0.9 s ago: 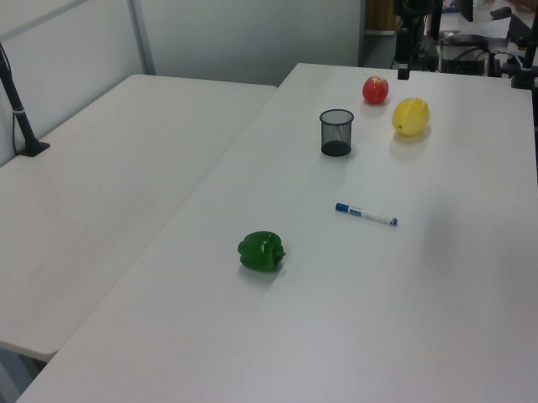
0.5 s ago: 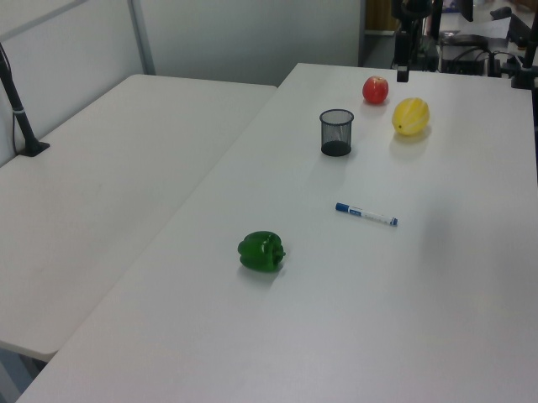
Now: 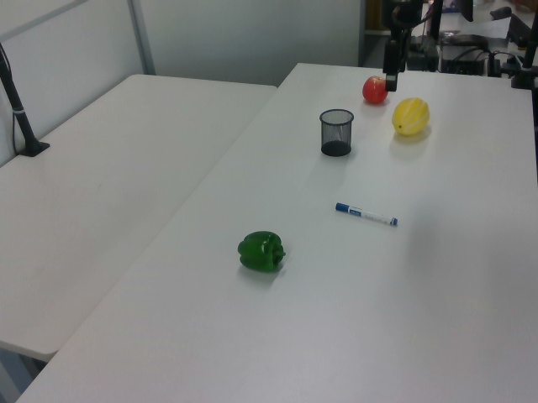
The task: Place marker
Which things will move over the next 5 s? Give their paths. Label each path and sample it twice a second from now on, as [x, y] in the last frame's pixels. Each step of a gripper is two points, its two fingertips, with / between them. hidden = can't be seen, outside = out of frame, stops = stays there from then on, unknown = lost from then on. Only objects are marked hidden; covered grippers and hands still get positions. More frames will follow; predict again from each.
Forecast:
blue and white marker: [367, 214] [367, 214] [367, 214] [367, 214] [367, 214] [367, 214] [368, 213] [368, 212] [368, 202] [374, 155] [383, 125]
gripper: [398, 71]/[390, 88] [387, 89]/[378, 108] [375, 127]/[365, 146] [366, 159]/[355, 180] [362, 182]/[351, 204] [358, 194]/[350, 211] [356, 203]/[352, 210] [355, 205]/[353, 209] [354, 200]/[351, 204] [359, 149]/[356, 153] [367, 118]/[364, 122]

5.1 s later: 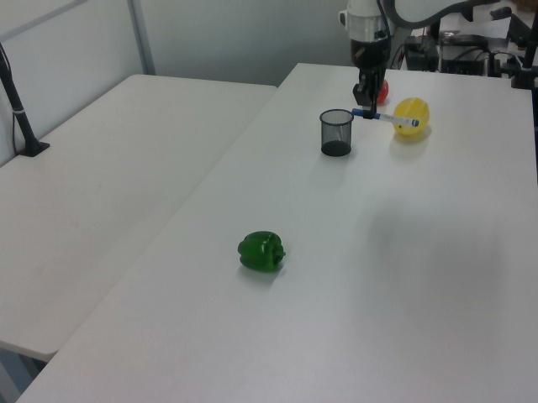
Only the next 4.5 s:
blue and white marker: [385, 118] [397, 94] [365, 75] [337, 69] [328, 84] [325, 98] [327, 114] [335, 124] stops
gripper: [370, 114]/[367, 117] [386, 89]/[384, 92] [355, 66]/[352, 69] [327, 57]/[324, 60] [322, 70]/[319, 72] [318, 89]/[315, 92] [318, 92]/[315, 95] [324, 86]/[311, 99] stops

